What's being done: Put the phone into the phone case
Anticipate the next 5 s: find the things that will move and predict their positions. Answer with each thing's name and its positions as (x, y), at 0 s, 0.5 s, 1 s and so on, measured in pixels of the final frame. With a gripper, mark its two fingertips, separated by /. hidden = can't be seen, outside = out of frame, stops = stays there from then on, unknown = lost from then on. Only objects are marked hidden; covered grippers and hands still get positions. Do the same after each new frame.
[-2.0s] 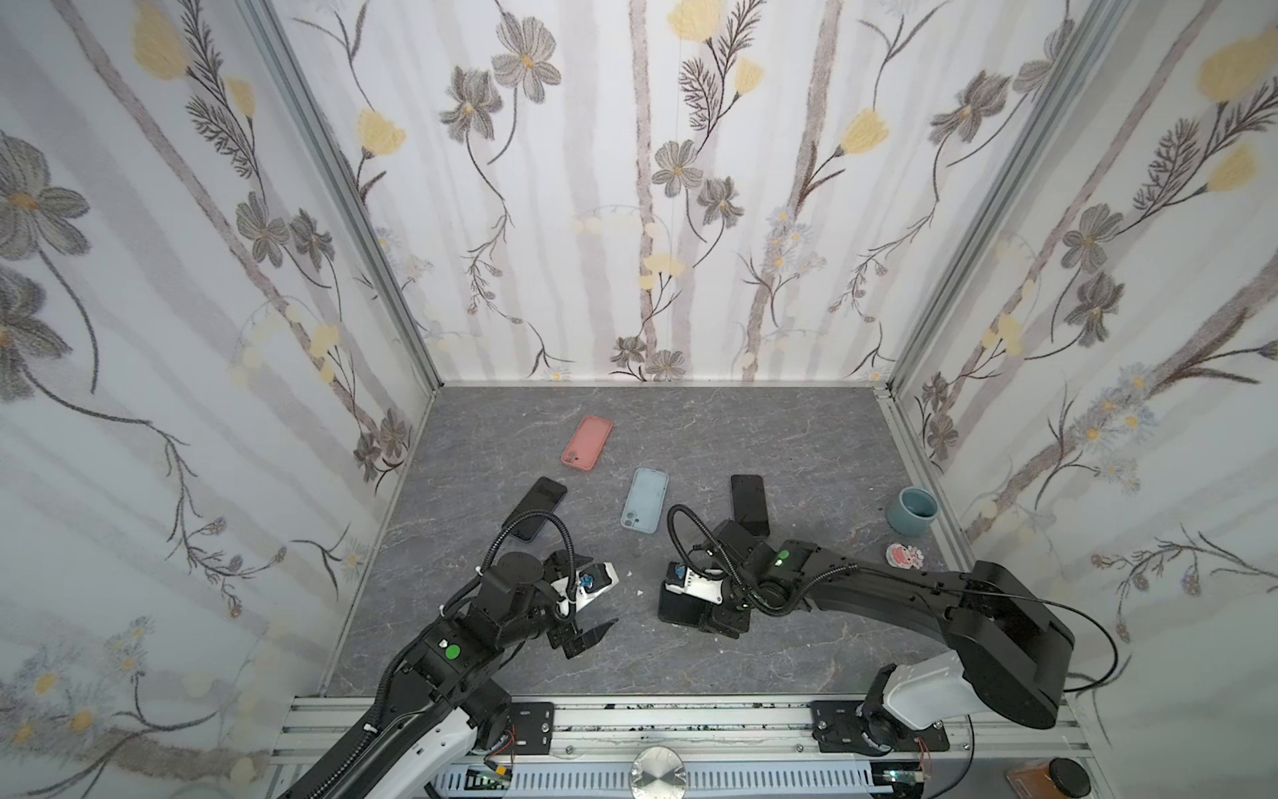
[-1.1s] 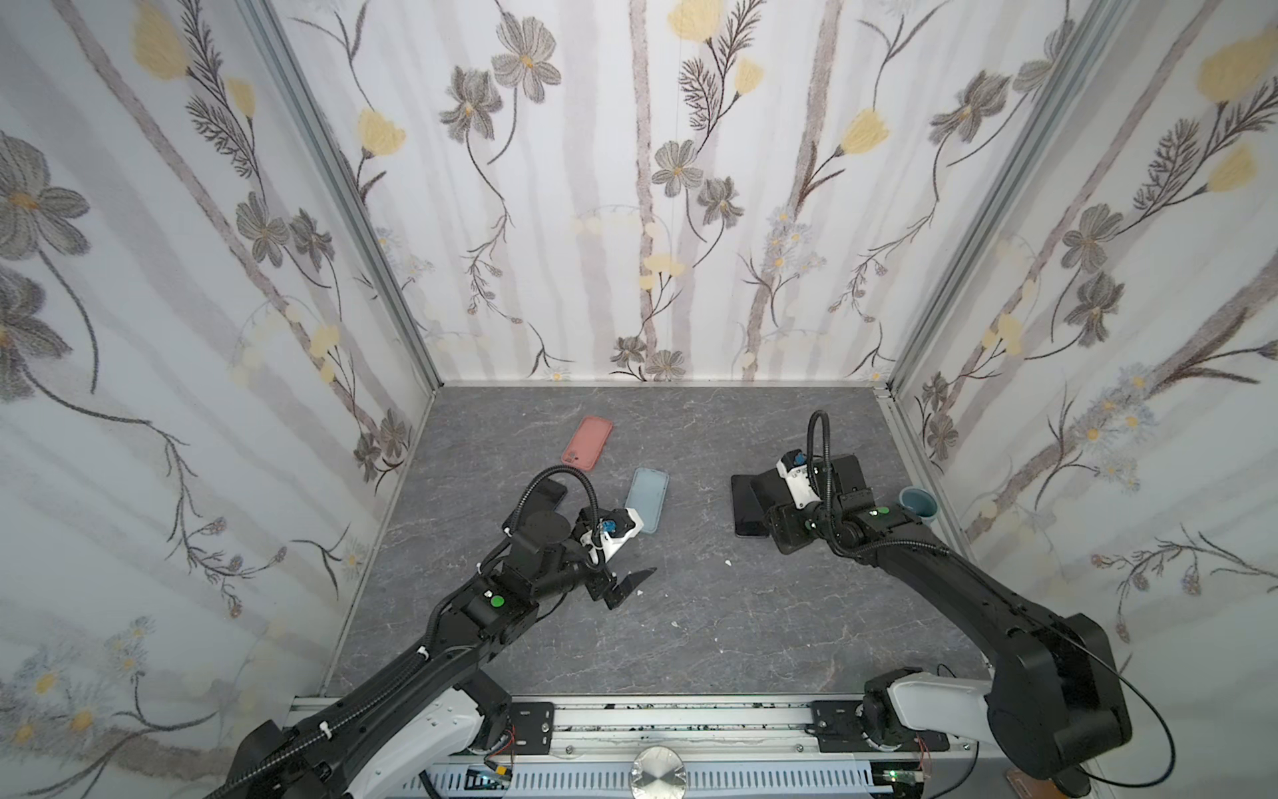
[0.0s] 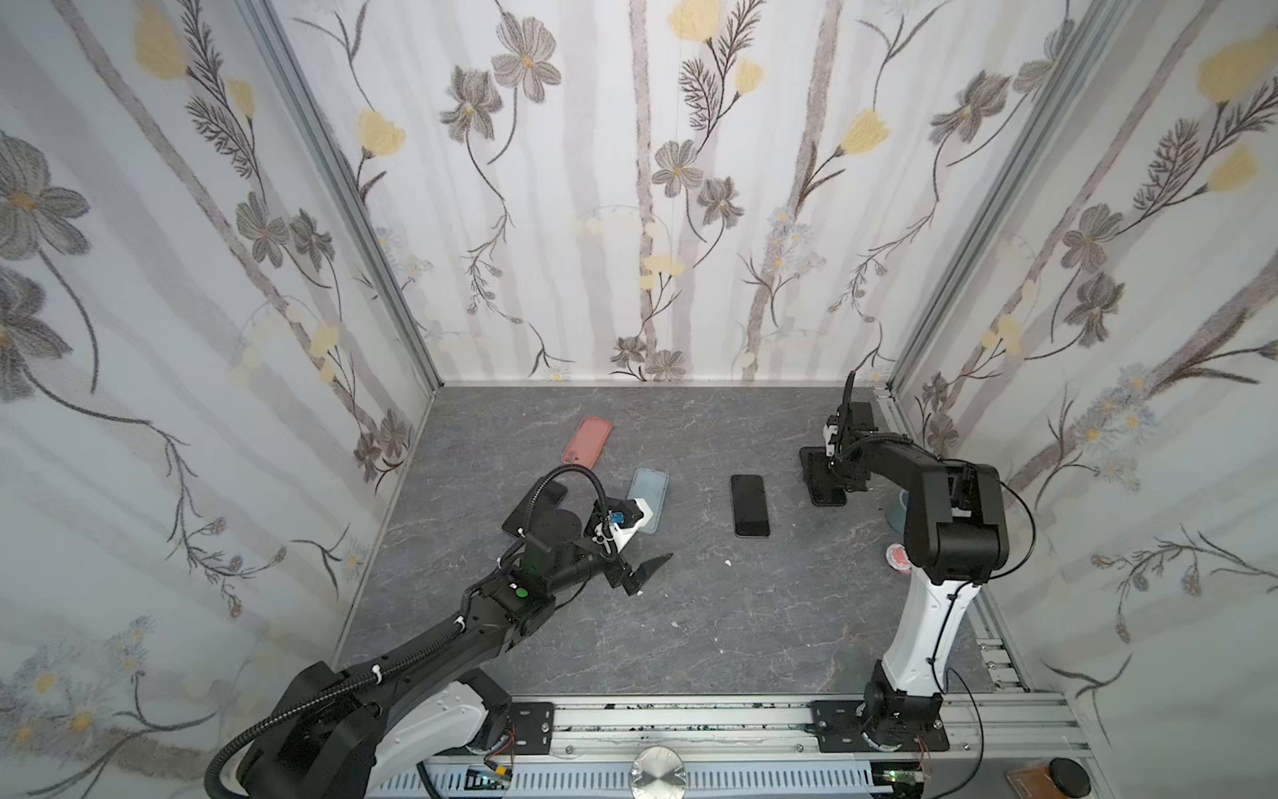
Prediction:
robot's left gripper: (639, 506)/(669, 553) (639, 505)/(669, 552) (637, 503)/(669, 550) (631, 497)/(666, 541) (630, 490)/(668, 528) (632, 495)/(666, 529) (611, 484)/(653, 518) (594, 479)/(639, 506) stops
robot's right gripper: (808, 478)/(839, 481) (805, 470)/(848, 474) (809, 451)/(854, 454) (801, 456)/(847, 456) (786, 463)/(830, 465) (767, 477)/(811, 484) (756, 483)/(804, 490) (730, 495)/(776, 500) (723, 509)/(766, 511) stops

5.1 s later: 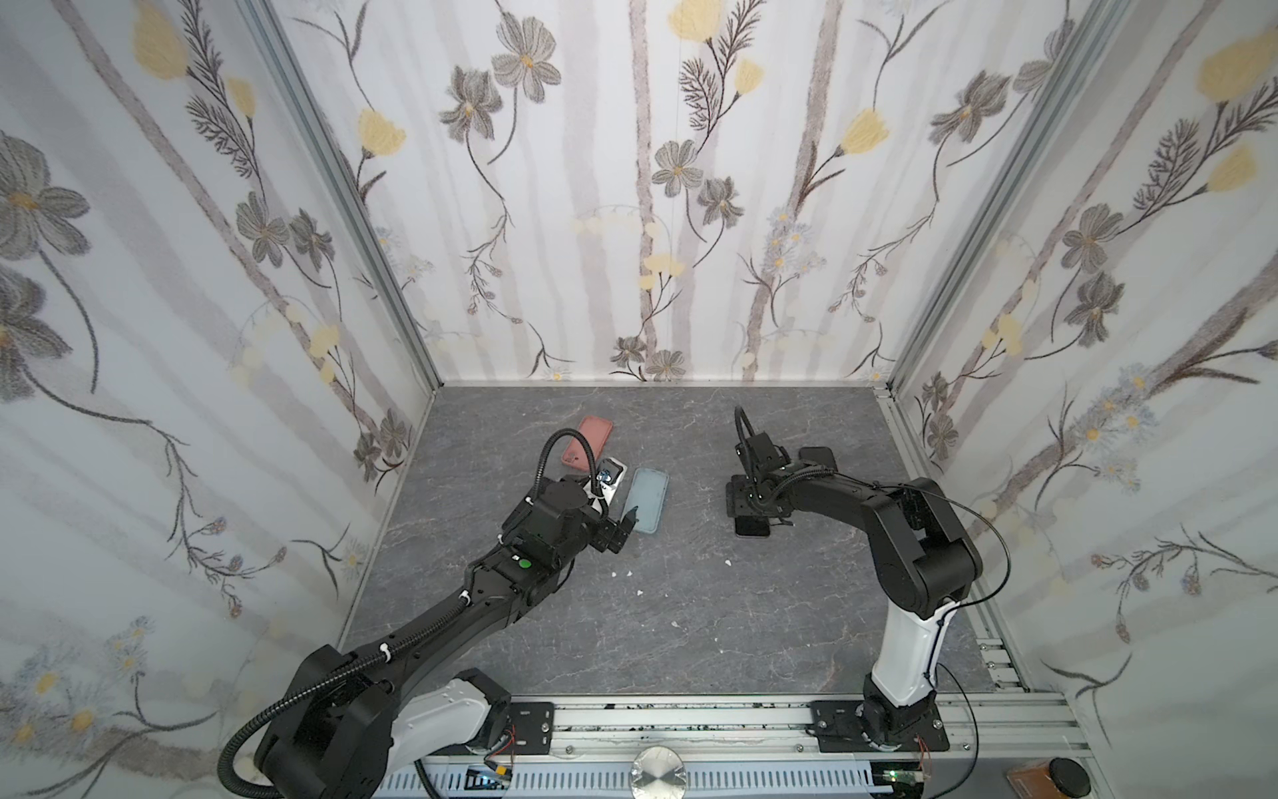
black phone with pink edge: (749, 505) (745, 513) (727, 527) (704, 526) (688, 521) (682, 516) (679, 514) (675, 504) (663, 468) (652, 431) (650, 416)
robot's left gripper: (590, 480)/(633, 508) (591, 481)/(633, 509) (600, 482)/(641, 508) (606, 472)/(641, 483) (644, 489)/(659, 488) (649, 492)/(656, 490) (654, 493)/(655, 493) (651, 486)/(652, 486) (633, 451)/(635, 451) (593, 414)/(594, 415) (596, 418)/(596, 420)
robot's right gripper: (731, 507)/(767, 507) (727, 513)/(757, 512) (710, 528)/(738, 523) (689, 535)/(715, 523) (669, 530)/(693, 510) (666, 525)/(689, 504) (663, 525)/(687, 504) (654, 515)/(683, 489) (661, 465)/(701, 437) (719, 428)/(737, 419) (696, 440)/(697, 429)

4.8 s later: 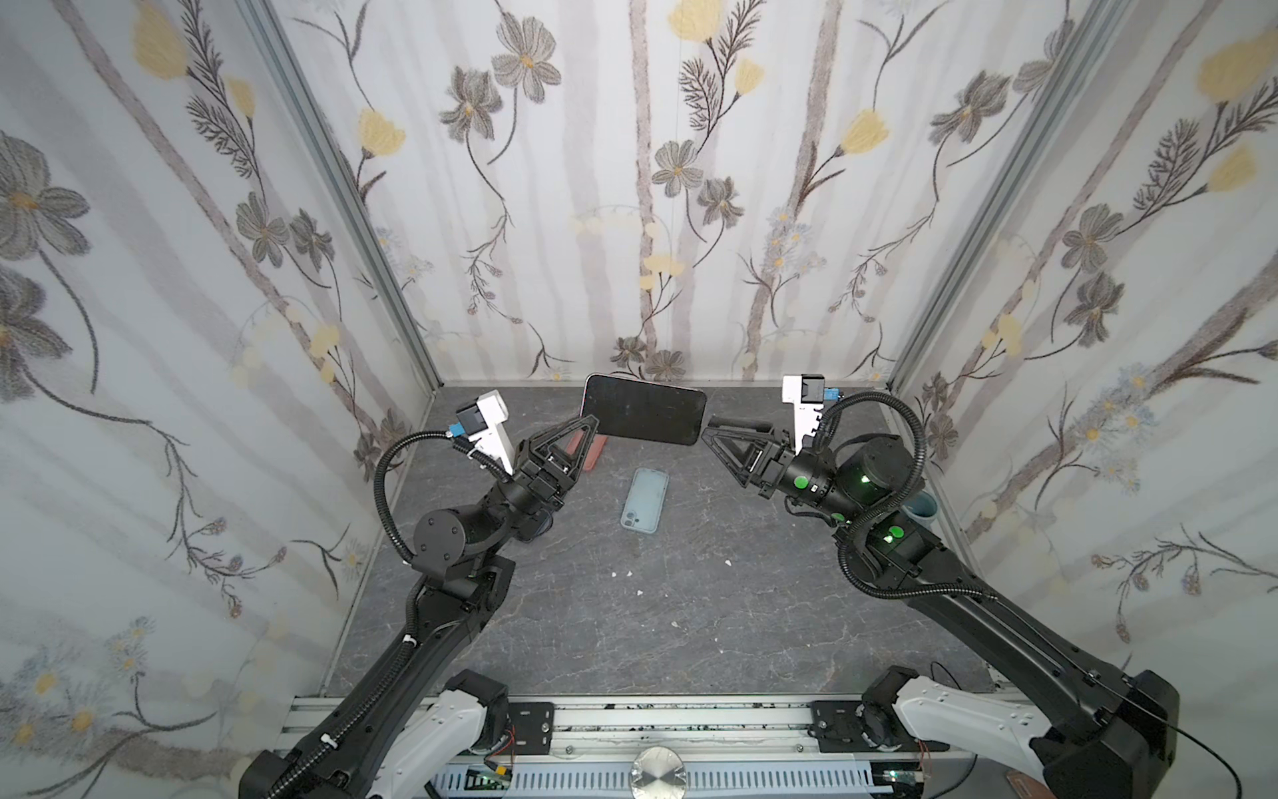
black phone with pink edge: (645, 409) (657, 426) (665, 429) (700, 427) (740, 423) (761, 425) stops
light blue phone case: (645, 499) (645, 499) (645, 499) (645, 499) (645, 499) (645, 500) (647, 501) (651, 505) (659, 510) (665, 519) (671, 533)
robot's left gripper: (590, 413)/(591, 414) (601, 425)/(601, 427) (599, 424)/(600, 429) (574, 398)/(596, 392) (638, 461)/(664, 455) (663, 482)/(690, 479) (668, 481)/(694, 481) (695, 514)/(720, 521) (700, 549)/(725, 559) (699, 511)/(726, 521) (701, 526)/(727, 537)
robot's right gripper: (704, 433)/(709, 424) (695, 437)/(695, 431) (699, 439)/(699, 437) (736, 433)/(737, 431) (781, 435)/(782, 432) (792, 443)/(794, 441) stops

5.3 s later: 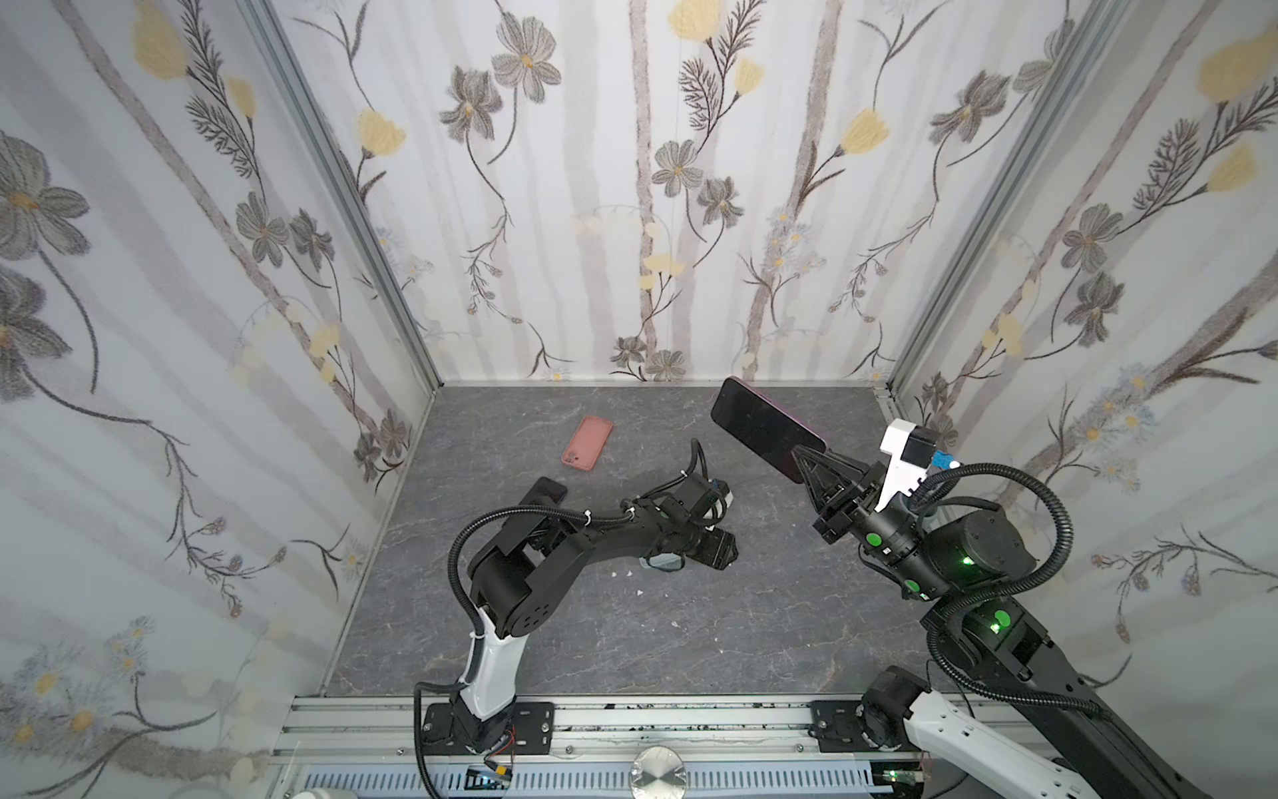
black phone with pink edge: (769, 431) (761, 445) (745, 466) (714, 501) (691, 531) (681, 547) (677, 552) (677, 555) stops
light blue phone case: (675, 541) (677, 552) (679, 561) stops
robot's left gripper: (710, 547)/(736, 558) (717, 545)/(744, 558) (647, 544)/(676, 549) (615, 558)/(644, 553) (622, 560)/(649, 554) (628, 567)/(654, 560) (631, 570)/(655, 563) (635, 569)/(658, 563) (639, 567)/(661, 560) (633, 574)/(655, 567) (630, 576)/(653, 570)
robot's right gripper: (796, 447)/(798, 445) (803, 433)/(805, 432) (751, 464)/(754, 463) (720, 504)/(722, 504) (700, 527)/(702, 527) (689, 539)/(691, 539) (689, 546)/(691, 546) (691, 548)/(693, 548) (694, 552)/(696, 552) stops

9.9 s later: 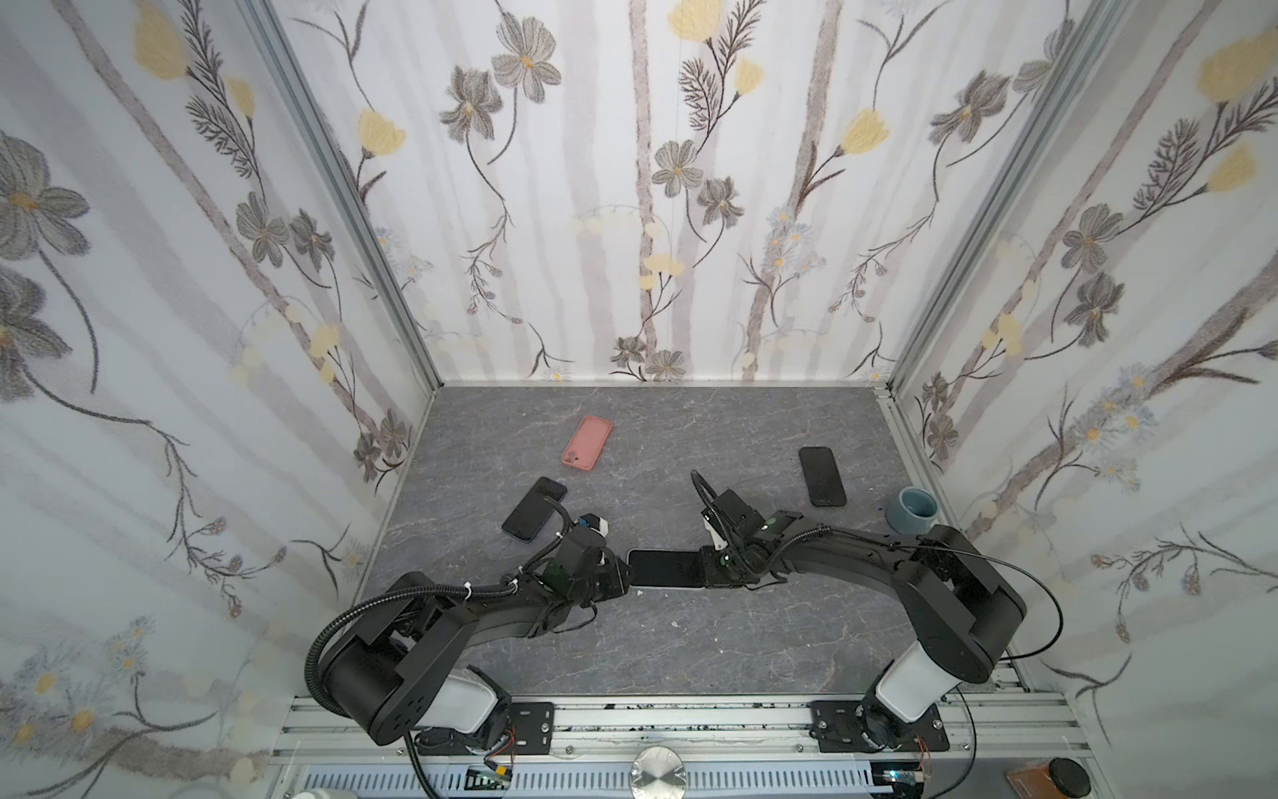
robot's left gripper: (624, 575)/(632, 573) (618, 573)/(631, 570) (613, 539)/(629, 535) (607, 536)/(623, 532) (611, 540)/(627, 536) (614, 547)/(628, 544) (619, 553)/(630, 550) stops
robot's right gripper: (704, 579)/(710, 578) (707, 571)/(715, 571) (694, 560)/(704, 559) (686, 553)/(699, 551) (687, 551)/(700, 549) (696, 548)/(704, 547) (704, 552)/(710, 551) stops

